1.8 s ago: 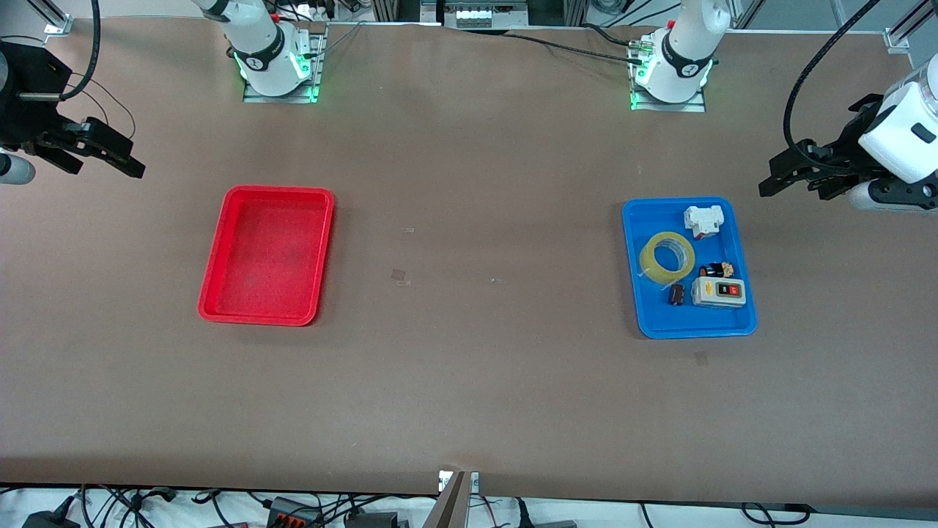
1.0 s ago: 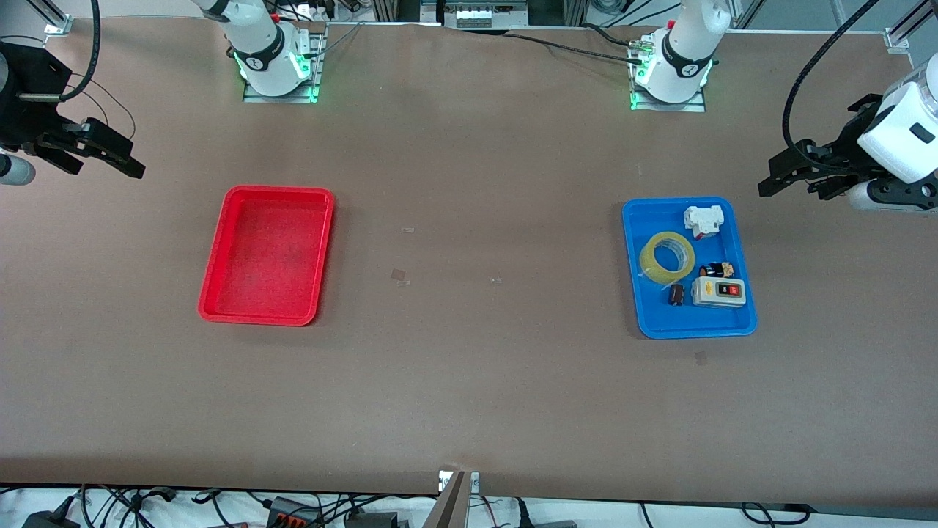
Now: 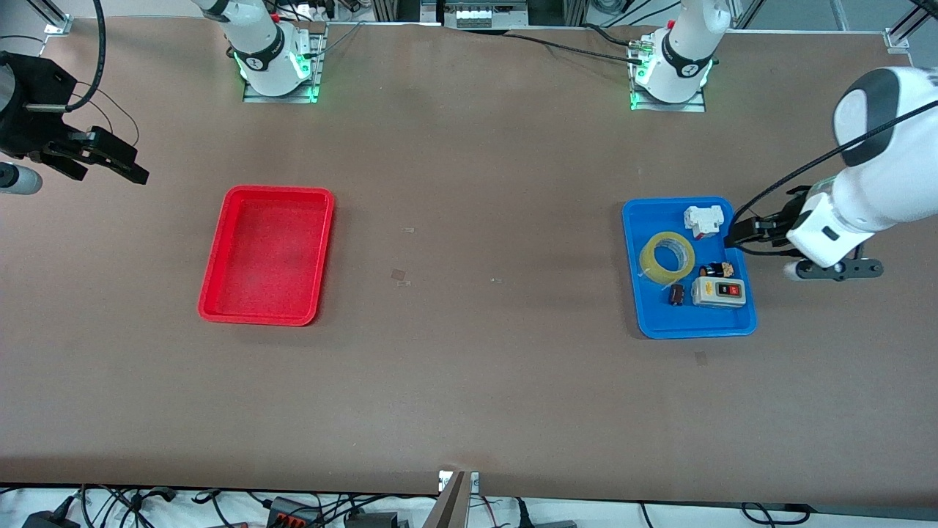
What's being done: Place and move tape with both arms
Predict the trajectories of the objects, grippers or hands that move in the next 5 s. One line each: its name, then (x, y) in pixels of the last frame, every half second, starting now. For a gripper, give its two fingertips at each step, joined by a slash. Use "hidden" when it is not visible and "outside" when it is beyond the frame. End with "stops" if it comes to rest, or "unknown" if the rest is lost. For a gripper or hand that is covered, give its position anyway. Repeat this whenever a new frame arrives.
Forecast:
yellow tape roll: (667, 258) (667, 258) (667, 258) (667, 258) (665, 257) (642, 243) (618, 229) (577, 218) (532, 220) (517, 235) (509, 240)
robot's left gripper: (731, 241)/(778, 240) (698, 255)/(740, 254) (680, 250)/(719, 249) (666, 251)/(703, 251) (670, 252)/(687, 252) (677, 254)/(687, 254) (673, 237)/(685, 237) (584, 211)/(595, 213) (543, 223)/(554, 224) (531, 234)/(541, 235) (517, 238)/(534, 239)

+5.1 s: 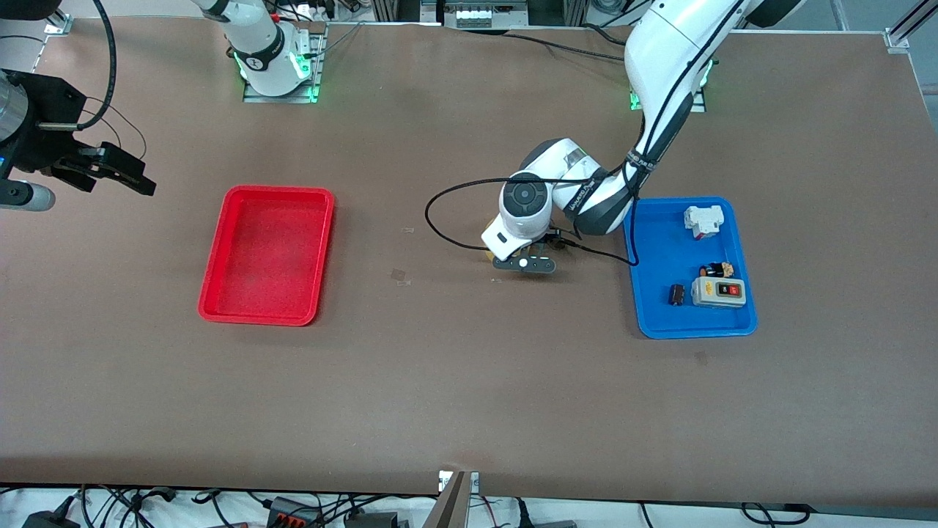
yellow tape roll: (507, 241) (507, 241) (507, 241) (507, 241) (507, 241) (507, 241) (507, 241) (507, 241) (507, 241) (507, 242) (472, 254)
robot's left gripper: (513, 238)/(537, 239) (529, 255)/(570, 253) (595, 268)/(640, 262) (677, 263)/(727, 259) (756, 243)/(805, 242) (805, 208)/(858, 207) (778, 194)/(834, 197) (781, 198)/(840, 201) (768, 199)/(827, 202) stops
robot's right gripper: (85, 181)/(143, 187) (106, 183)/(165, 186) (206, 204)/(263, 203) (348, 204)/(398, 207) (426, 210)/(470, 212) (452, 224)/(492, 225) (463, 229)/(501, 229) (466, 233)/(502, 233) (468, 237)/(500, 236) (482, 243)/(492, 243) (453, 245)/(463, 246)

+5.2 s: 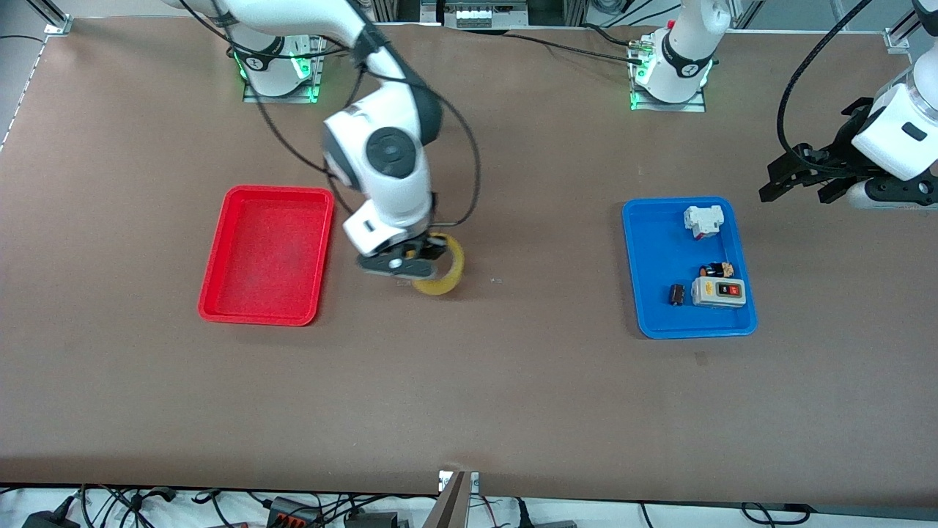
yellow tape roll: (437, 264) (314, 267) (265, 259) (272, 252) stops
robot's right gripper: (408, 258)/(419, 260) (279, 264)/(290, 265) (234, 259)/(244, 260) (244, 253)/(254, 252) (246, 255)/(256, 255) (231, 260)/(259, 258) (173, 250)/(219, 249) (115, 227)/(171, 228) (70, 184)/(133, 188) (41, 128)/(108, 135) (42, 107)/(108, 115)

